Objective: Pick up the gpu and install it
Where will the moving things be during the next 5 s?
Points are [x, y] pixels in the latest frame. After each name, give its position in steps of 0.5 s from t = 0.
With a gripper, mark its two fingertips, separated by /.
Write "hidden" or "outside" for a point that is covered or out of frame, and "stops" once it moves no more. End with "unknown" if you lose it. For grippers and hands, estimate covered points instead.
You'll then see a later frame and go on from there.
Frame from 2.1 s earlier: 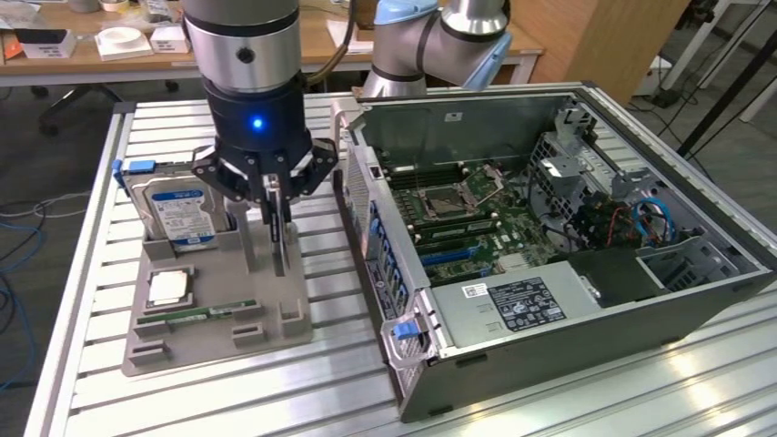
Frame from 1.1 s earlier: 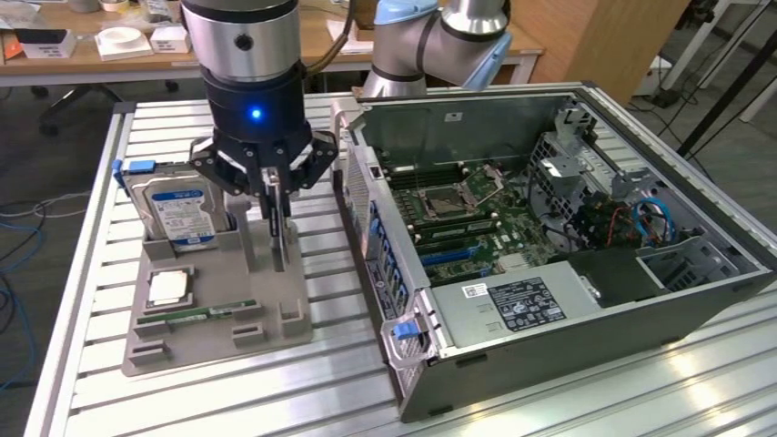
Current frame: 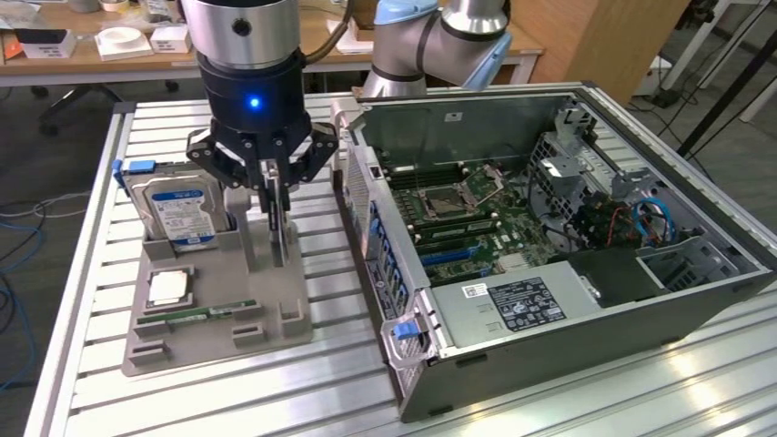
graphics card: [276, 216] [276, 215] [275, 214] [275, 212] [274, 210] [274, 209] [274, 207] [274, 205] [274, 202] stops
gripper: [284, 207]/[268, 208] [284, 206]/[268, 208] [283, 205]/[268, 207] [283, 203]/[267, 204] [283, 201]/[267, 203] [283, 200]/[267, 201] [283, 198]/[267, 199] [282, 196]/[266, 197] [282, 193]/[266, 195] stops

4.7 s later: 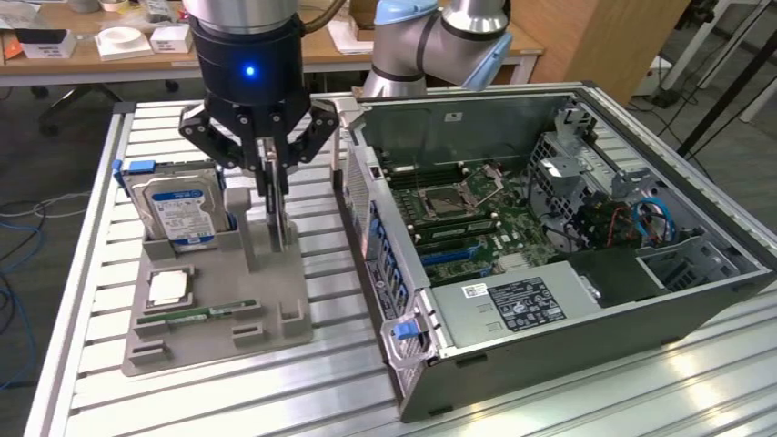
graphics card: [273, 198] [273, 195] [273, 193] [272, 191] [272, 189] [272, 187] [272, 185] [272, 184] [271, 180] stops
gripper: [282, 190]/[265, 191] [281, 187]/[265, 188] [281, 185]/[265, 186] [281, 183]/[264, 184] [281, 183]/[264, 184] [281, 182]/[264, 183] [280, 179]/[264, 180] [280, 176]/[263, 177] [280, 171]/[263, 172] stops

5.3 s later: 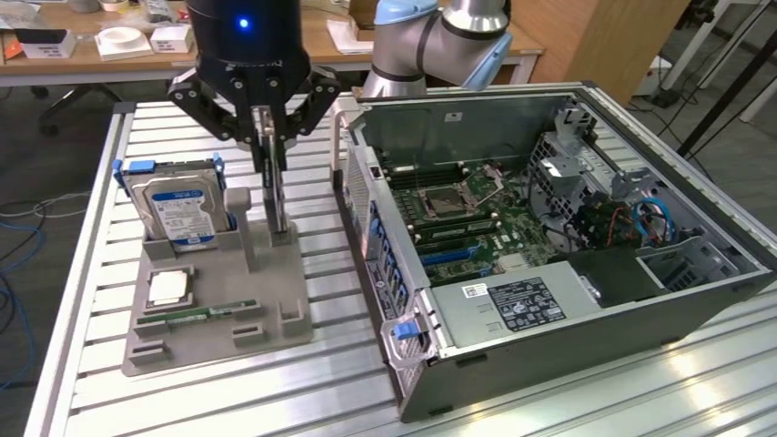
graphics card: [271, 174] [276, 173] [282, 172] [288, 172] [293, 171] [297, 171] [301, 171] [305, 170] [308, 169] [311, 169] [314, 169]
gripper: [280, 166]/[263, 168] [287, 166]/[270, 167] [293, 165]/[276, 166] [298, 164]/[282, 166] [302, 164]/[286, 165] [306, 164]/[289, 165] [310, 163]/[293, 164] [313, 163]/[297, 164] [316, 163]/[300, 164] stops

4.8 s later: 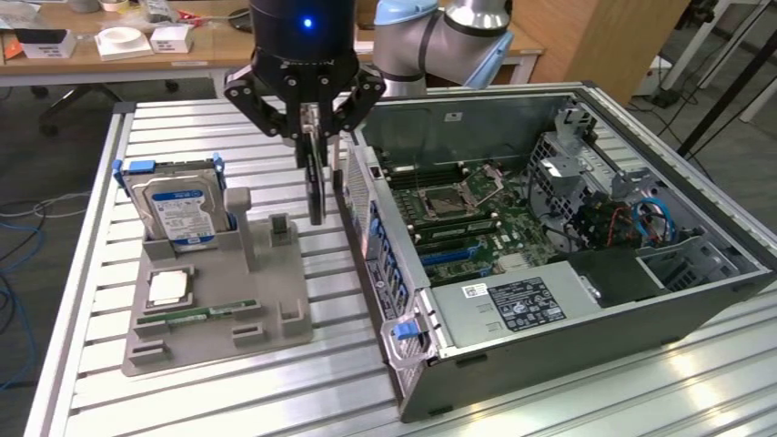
graphics card: [313, 169] [316, 168] [318, 168] [321, 168] [322, 168] [322, 166] [322, 164] [322, 163] [324, 162] [328, 162] [331, 161]
gripper: [320, 162]/[304, 163] [323, 162]/[306, 163] [325, 162]/[309, 163] [327, 161]/[311, 163] [328, 161]/[311, 162] [328, 160]/[311, 162] [328, 157]/[311, 158] [328, 155]/[311, 157] [330, 155]/[314, 156] [334, 155]/[318, 156] [337, 154]/[321, 155]

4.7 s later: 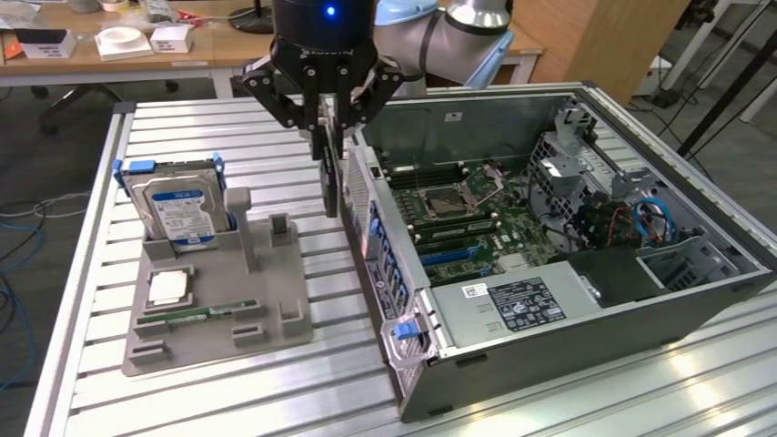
graphics card: [329, 161] [332, 161] [336, 161] [339, 160] [342, 160] [345, 160] [348, 160] [350, 159] [352, 159] stops
gripper: [336, 155]/[319, 156] [339, 154]/[323, 155] [342, 154]/[326, 155] [345, 154]/[329, 155] [347, 153]/[331, 154] [350, 153]/[334, 154] [352, 153]/[336, 154] [355, 153]/[339, 154] [357, 152]/[341, 153] stops

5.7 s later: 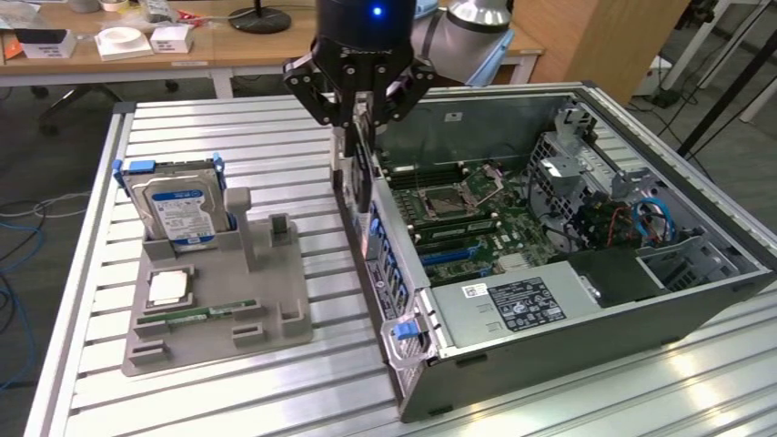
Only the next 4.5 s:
graphics card: [361, 158] [364, 157] [368, 157] [371, 157] [375, 157] [378, 157] [381, 156] [385, 156] stops
gripper: [366, 152]/[350, 153] [369, 151]/[353, 152] [372, 151]/[357, 152] [376, 151]/[360, 152] [379, 150]/[363, 151] [382, 150]/[366, 151] [385, 150]/[369, 151] [388, 149]/[373, 150] [391, 149]/[376, 150] [394, 149]/[379, 150]

